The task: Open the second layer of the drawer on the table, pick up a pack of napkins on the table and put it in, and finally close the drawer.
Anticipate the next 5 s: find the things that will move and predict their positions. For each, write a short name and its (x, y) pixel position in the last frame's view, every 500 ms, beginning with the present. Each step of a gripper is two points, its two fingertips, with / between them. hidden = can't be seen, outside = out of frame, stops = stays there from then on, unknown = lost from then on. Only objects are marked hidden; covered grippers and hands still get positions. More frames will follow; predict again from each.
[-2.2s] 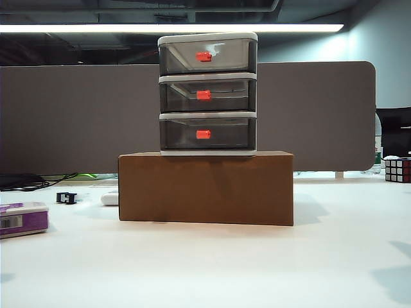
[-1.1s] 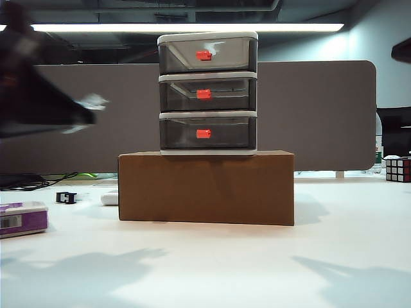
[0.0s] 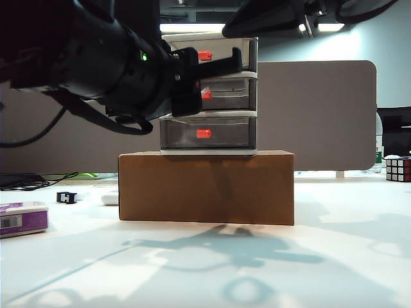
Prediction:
robot's left gripper: (179, 105)/(192, 102) (184, 105)/(203, 102) (193, 93)/(214, 90) (190, 99)/(211, 96) (194, 89)/(215, 86) (197, 99)/(216, 97) (195, 90)/(215, 88) (197, 92)/(213, 91) (195, 95)/(211, 94) stops
robot's right gripper: (225, 36)/(225, 36) (224, 33)/(224, 33) (224, 33)/(224, 33) (224, 33)/(224, 33) (224, 33)/(224, 33) (224, 33)/(224, 33) (224, 33)/(224, 33) (224, 33)/(224, 33) (224, 33)/(224, 33) (229, 41)/(229, 41) (224, 54)/(224, 54)

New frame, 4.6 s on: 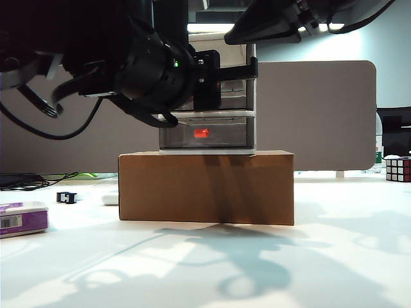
translucent middle drawer with red handle: (206, 94) (207, 93) (208, 92) (208, 90) (196, 87) (193, 87) stops
purple and white napkin pack: (19, 219) (19, 219) (19, 219) (19, 219) (19, 219) (19, 219) (19, 219) (19, 219) (19, 219) (19, 219) (23, 192)
robot's left gripper: (194, 96)/(209, 95) (195, 96)/(208, 95) (204, 95)/(205, 95) (198, 88)/(198, 88) (183, 88)/(187, 88) (113, 9)/(147, 4) (42, 30)/(51, 29) outside/(0, 117) (4, 169)/(20, 173) (10, 196)/(25, 206) (16, 224)/(27, 237)
robot's right gripper: (227, 43)/(227, 43) (223, 56)/(223, 56) (219, 65)/(219, 65) (220, 64)/(220, 64) (220, 64)/(220, 64) (220, 66)/(220, 66) (216, 69)/(216, 69) (216, 69)/(216, 69) (215, 70)/(215, 70) (216, 73)/(216, 73) (216, 73)/(216, 73)

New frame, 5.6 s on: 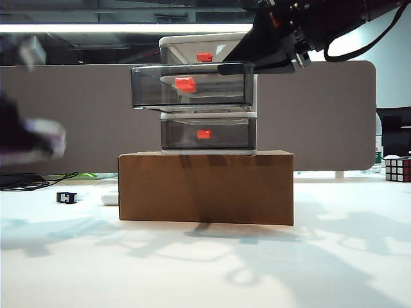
translucent middle drawer with red handle: (193, 87) (193, 87) (193, 87) (193, 87) (194, 88) (201, 91) (207, 94) stops
purple and white napkin pack: (31, 142) (153, 31) (199, 52) (205, 77) (207, 88) (212, 93) (217, 97) stops
robot's left gripper: (40, 160)/(45, 165) (167, 25)/(172, 28) (220, 58)/(225, 61) (210, 48)/(223, 55) (146, 10)/(146, 10) (176, 91)/(176, 91) (196, 86)/(197, 86) outside outside outside outside
robot's right gripper: (221, 75)/(221, 75) (240, 48)/(240, 48) (275, 13)/(275, 13) (275, 14)/(275, 14) outside (221, 44)/(221, 44) (226, 49)/(226, 49) outside outside outside outside

